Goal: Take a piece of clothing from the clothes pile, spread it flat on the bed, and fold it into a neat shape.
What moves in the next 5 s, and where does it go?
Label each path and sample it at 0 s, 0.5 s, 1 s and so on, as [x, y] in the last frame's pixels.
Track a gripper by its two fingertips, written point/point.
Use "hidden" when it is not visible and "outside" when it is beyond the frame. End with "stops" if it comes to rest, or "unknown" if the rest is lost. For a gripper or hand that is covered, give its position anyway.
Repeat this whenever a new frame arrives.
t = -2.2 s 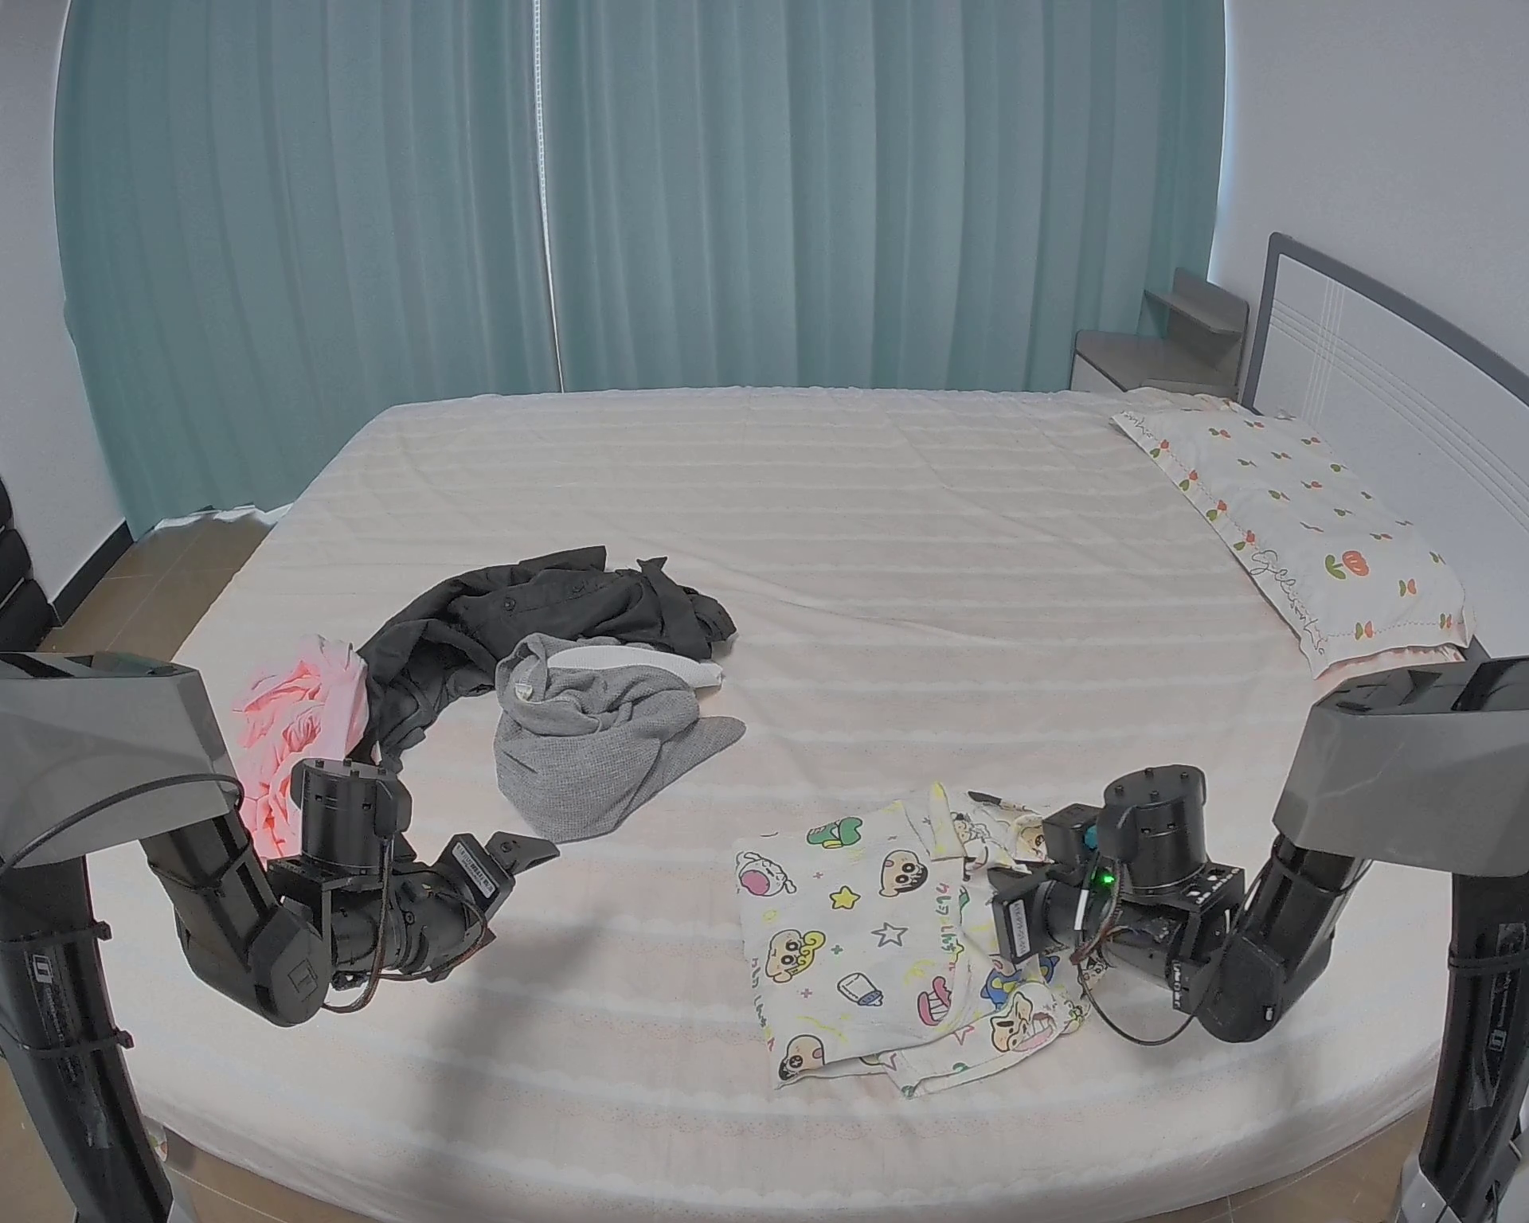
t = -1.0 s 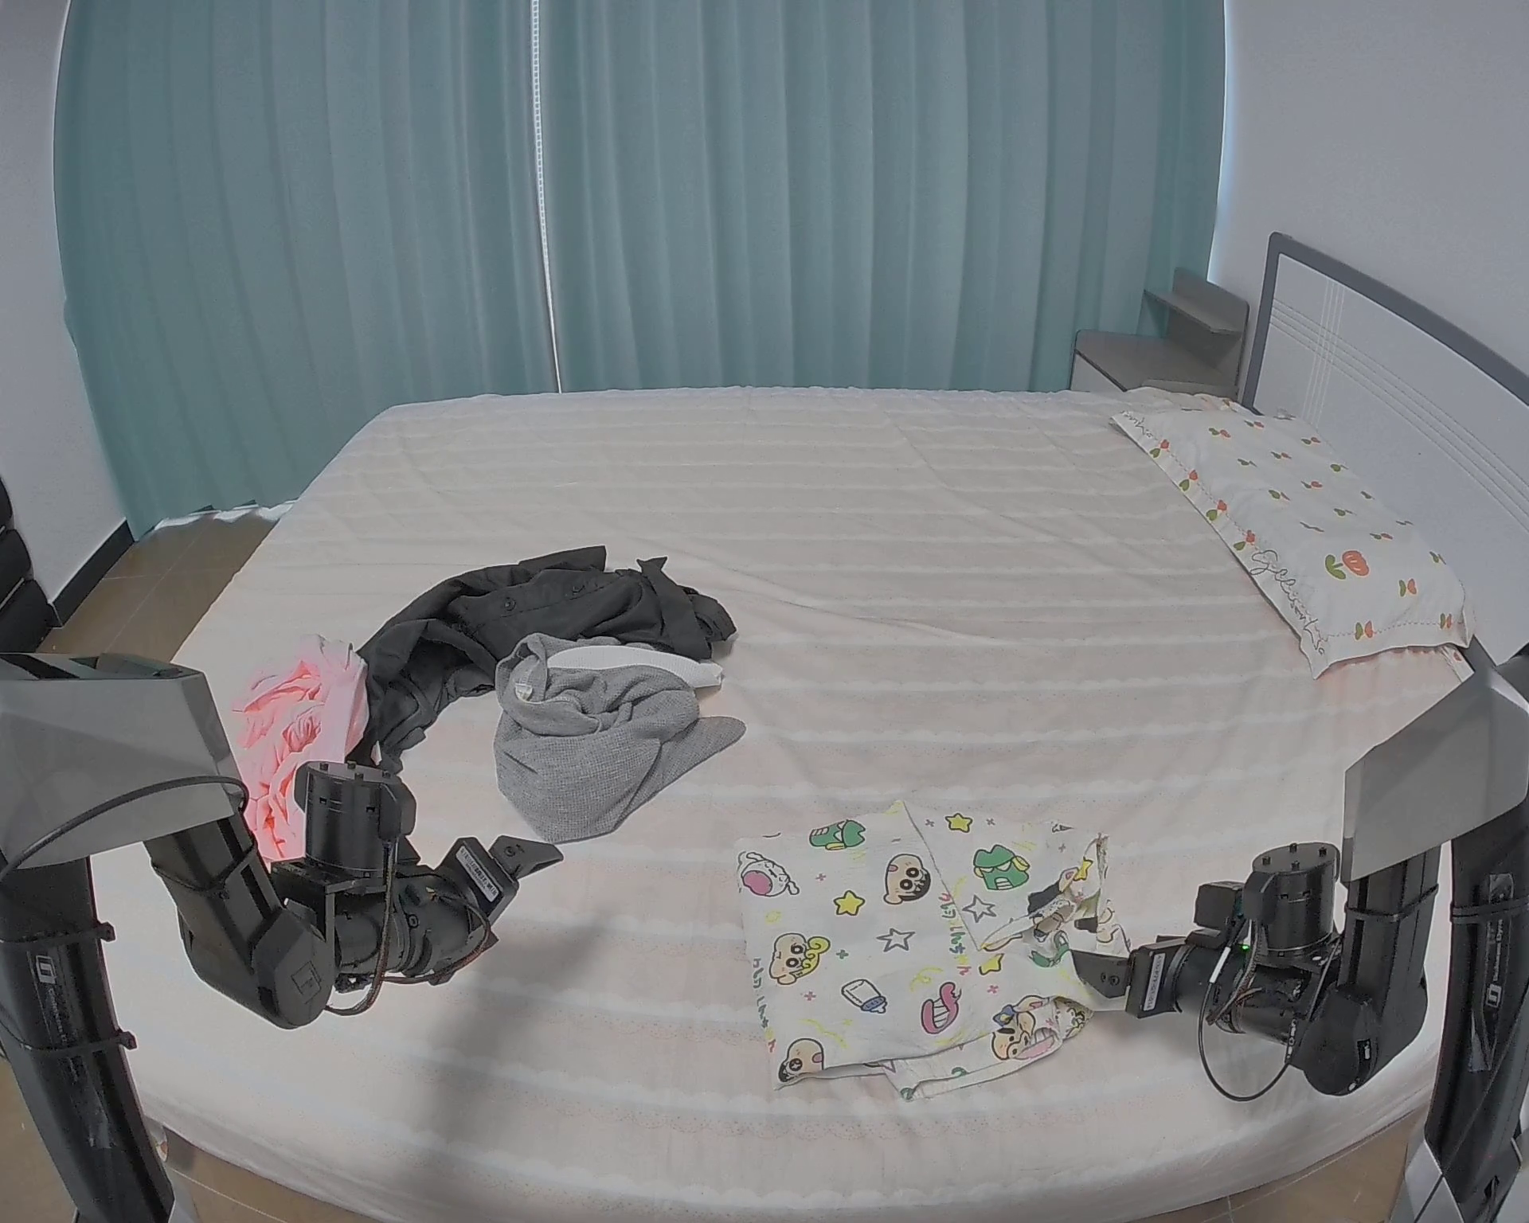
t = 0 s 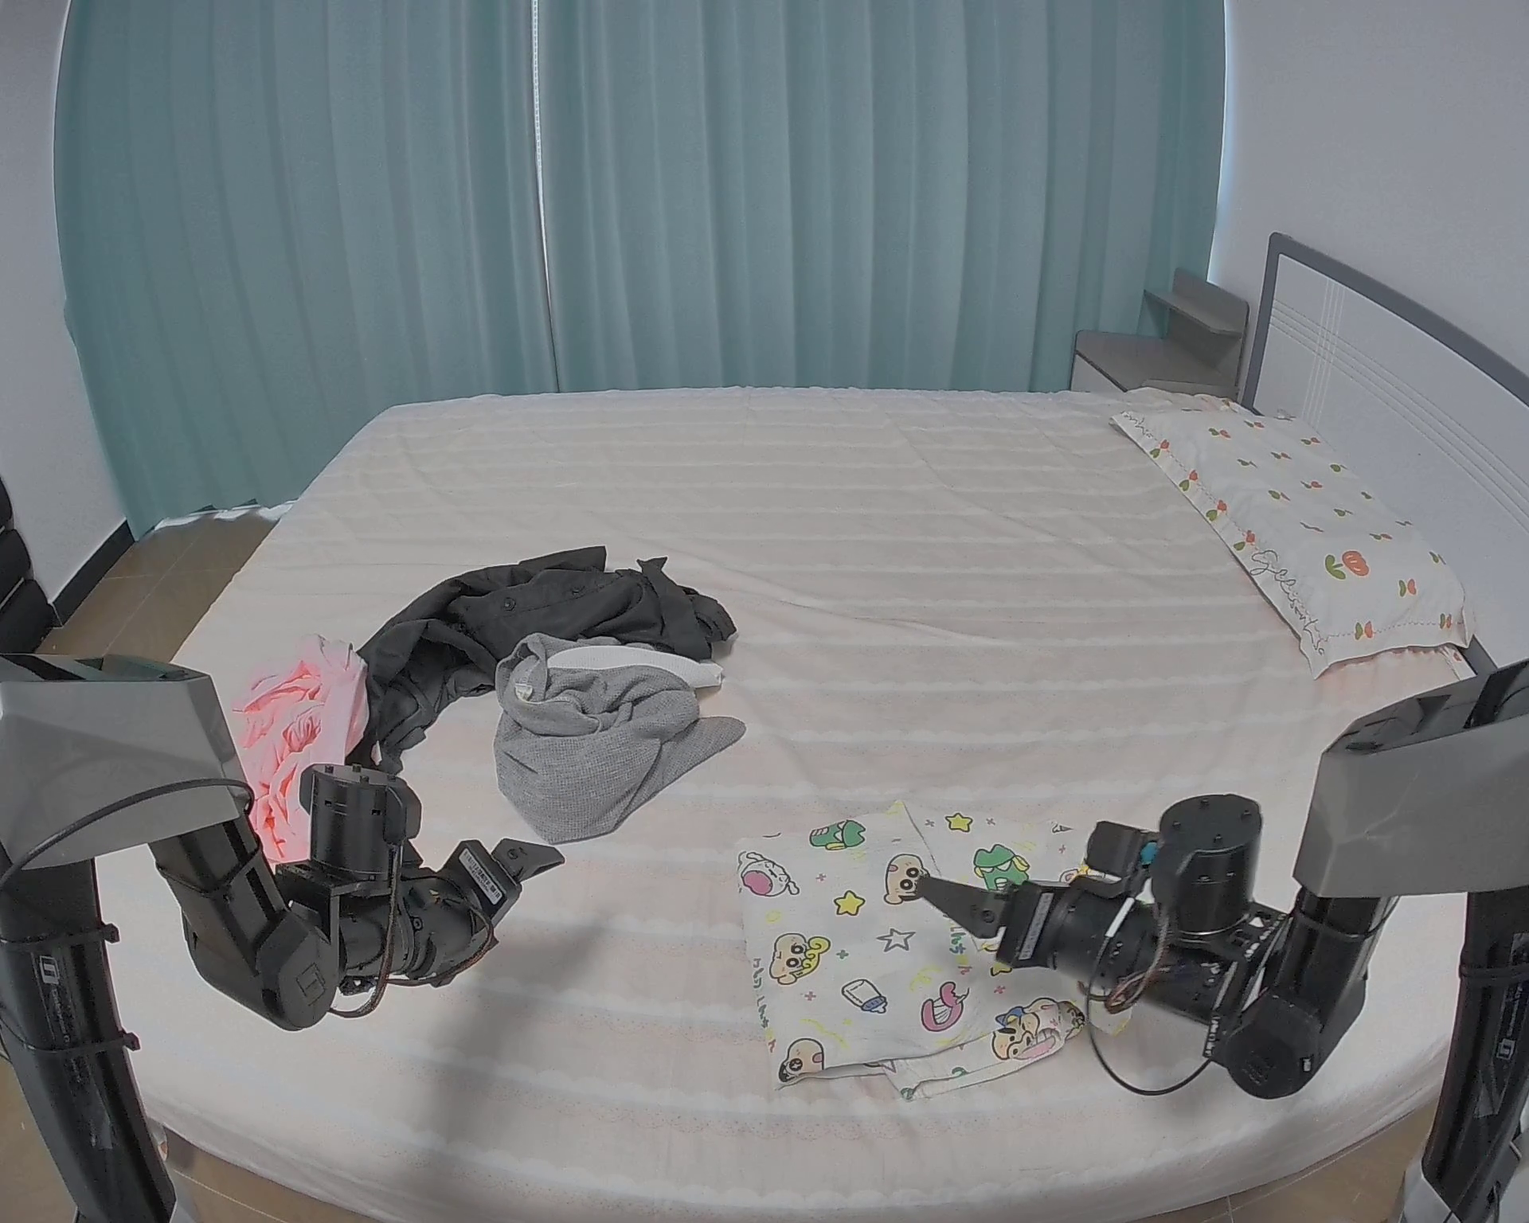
robot's right gripper: [904, 885]/[988, 897] [871, 920]/[956, 942] [923, 833]/[1004, 867] [1006, 718]/[1072, 765] [1046, 808]/[1117, 847] [1054, 920]/[1129, 926] [1102, 953]/[1106, 952] [1127, 981]/[1130, 979] [1108, 1014]/[1152, 994] [1074, 846]/[1149, 842] [1015, 823]/[1087, 833]

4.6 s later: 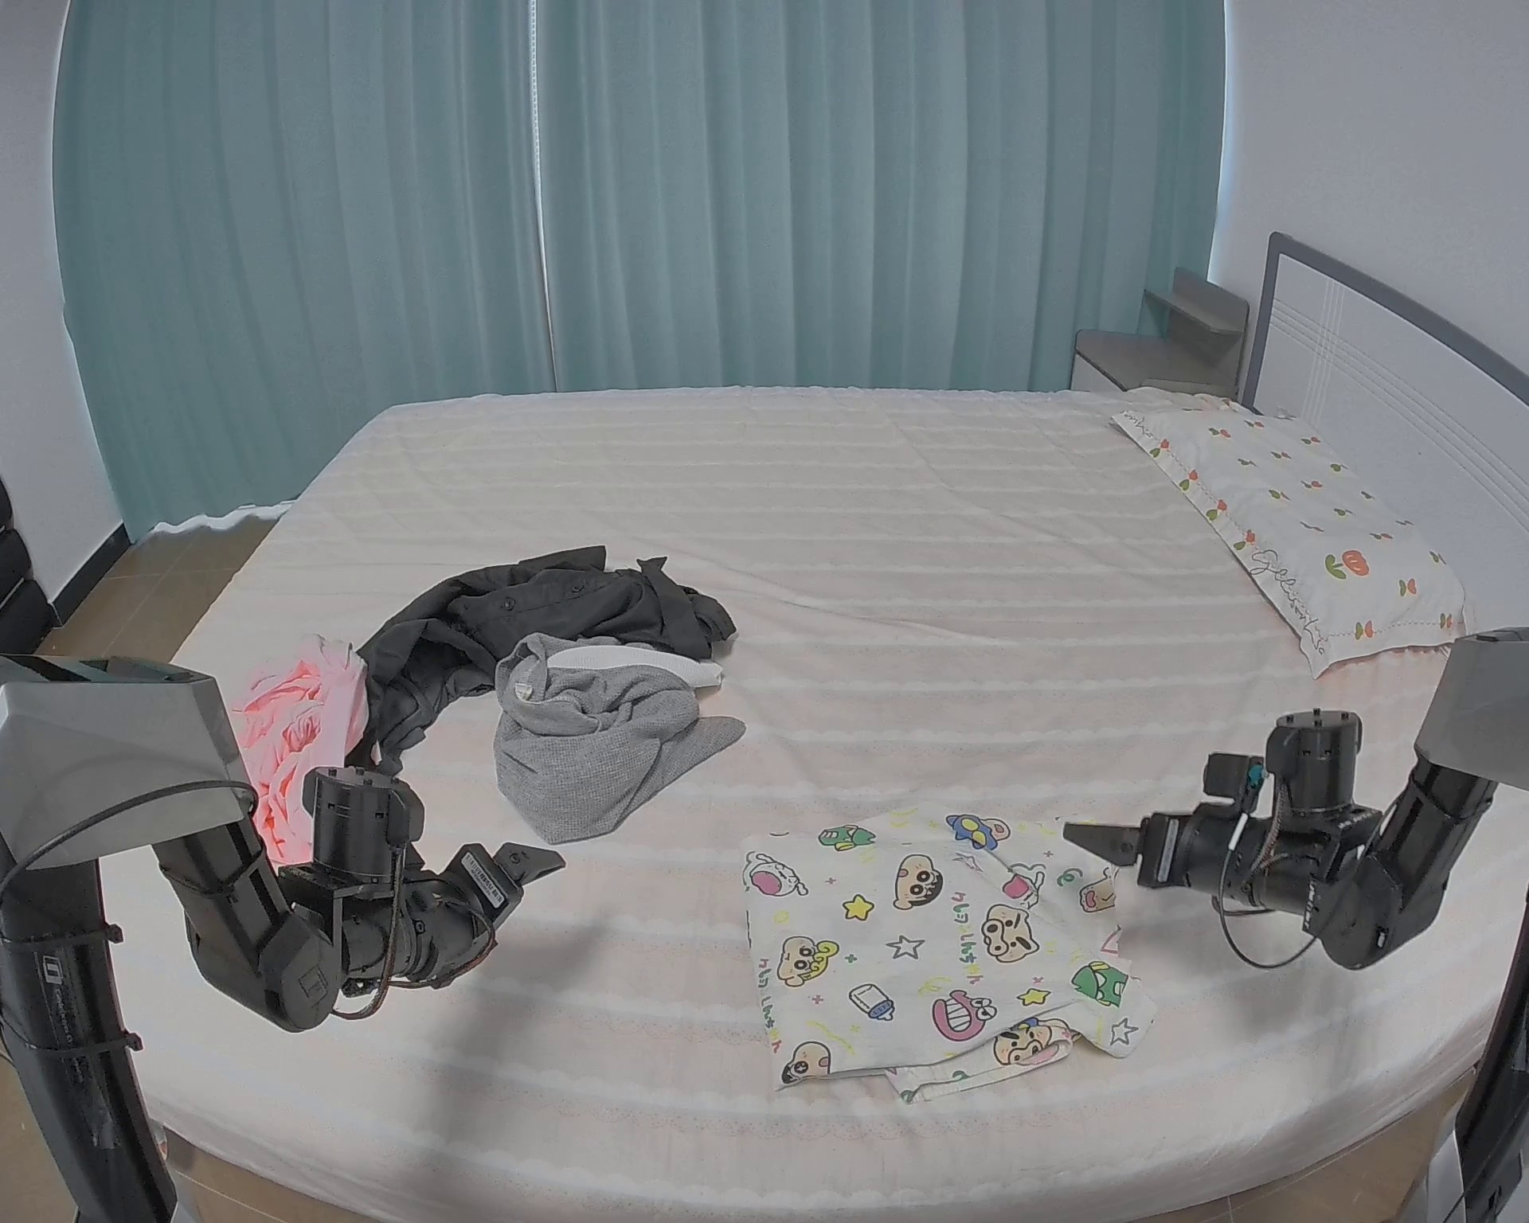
robot's right gripper: [1059, 808]/[1133, 813] [1011, 829]/[1082, 839] [1051, 836]/[1054, 837] [1084, 791]/[1087, 792] [1084, 791]/[1096, 796] [1099, 796]/[1162, 830] [1097, 933]/[1163, 953] [1111, 1015]/[1122, 1016] [1133, 1020]/[1136, 1020] [1171, 1010]/[1174, 1010] [1172, 1044]/[1175, 1044]

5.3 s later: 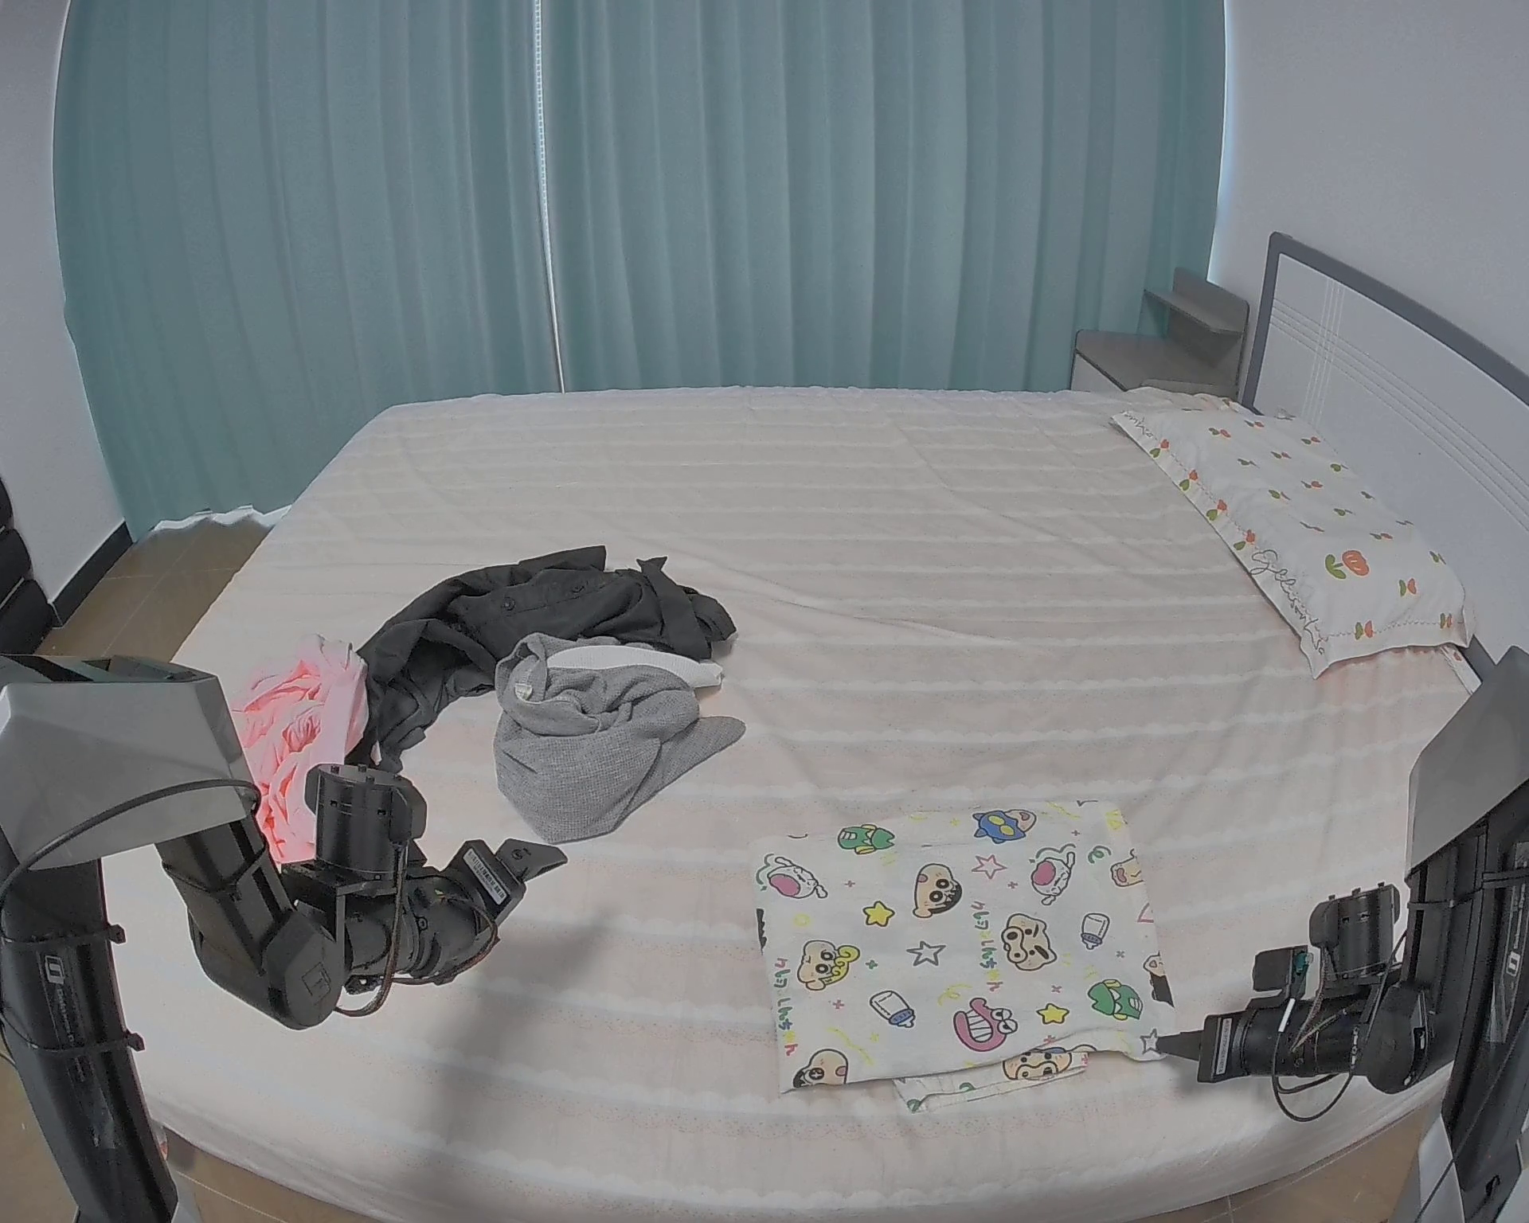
white cartoon-print shirt: [958, 951] [958, 951] [932, 953] [877, 967] [879, 1022] [882, 1025] [879, 1024] [877, 1023] [874, 1022] stops
robot's left gripper: [497, 934]/[562, 859] [549, 940]/[628, 872] [573, 950]/[652, 879] [568, 961]/[651, 892] [588, 971]/[675, 910] [637, 996]/[742, 964] [674, 1007]/[783, 990] [713, 1011]/[747, 1007] [719, 1011]/[727, 1010] [714, 1007]/[722, 1006] [706, 992]/[715, 991]
robot's right gripper: [1155, 1043]/[1189, 1039] [1151, 964]/[1225, 955] [1136, 896]/[1192, 926] [1131, 911]/[1188, 940] [1124, 910]/[1183, 932] [1064, 961]/[1130, 964] [988, 997]/[1061, 990] [978, 1005]/[1014, 1000] [993, 990]/[997, 989] stops

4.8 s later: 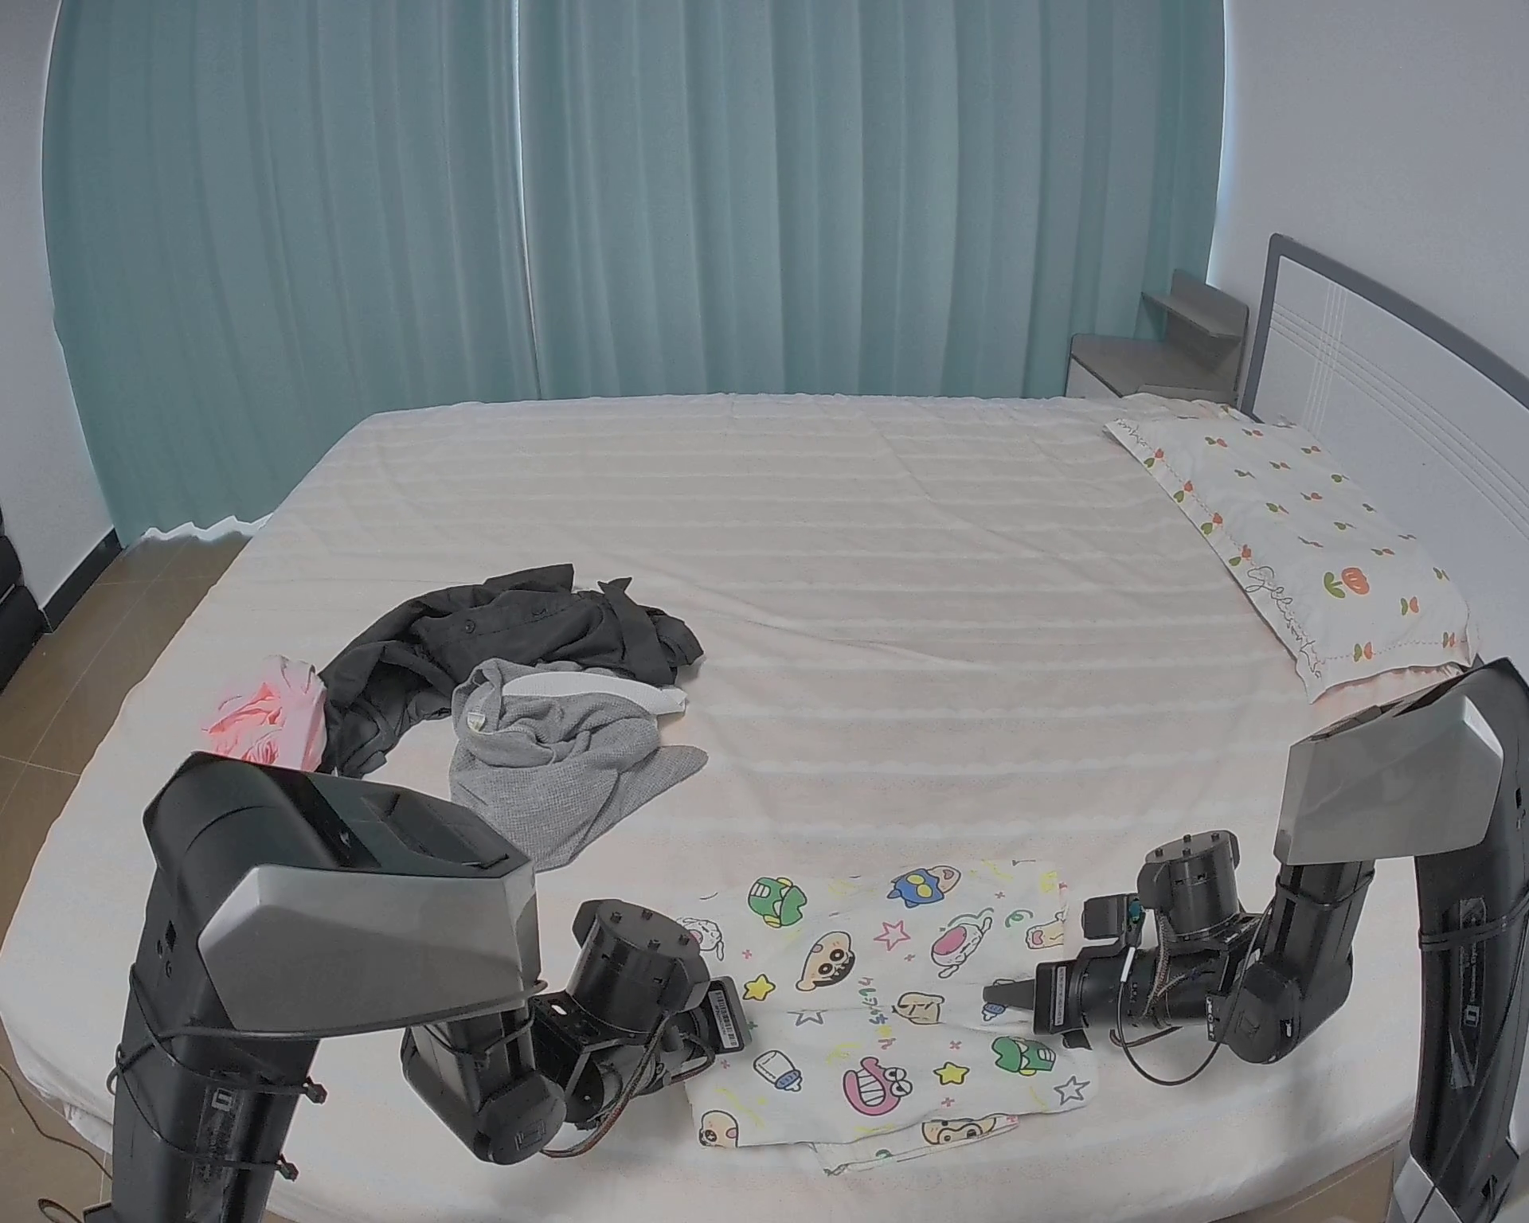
robot's left gripper: [708, 993]/[716, 992] [698, 985]/[706, 983] [692, 983]/[700, 982] [690, 988]/[698, 986] [686, 991]/[699, 988] [625, 997]/[731, 979] [597, 1077]/[709, 1088] [560, 1024]/[672, 1030] [371, 865]/[483, 837] [179, 800]/[291, 768] [32, 902]/[131, 892]
robot's right gripper: [991, 988]/[995, 988] [989, 986]/[993, 986] [985, 981]/[989, 981] [984, 982]/[988, 981] [986, 982]/[990, 981] [969, 998]/[1046, 986] [1011, 1089]/[1089, 1045] [1064, 1043]/[1147, 998] [1163, 848]/[1237, 834] [1286, 898]/[1344, 873] [1377, 1024]/[1432, 959]

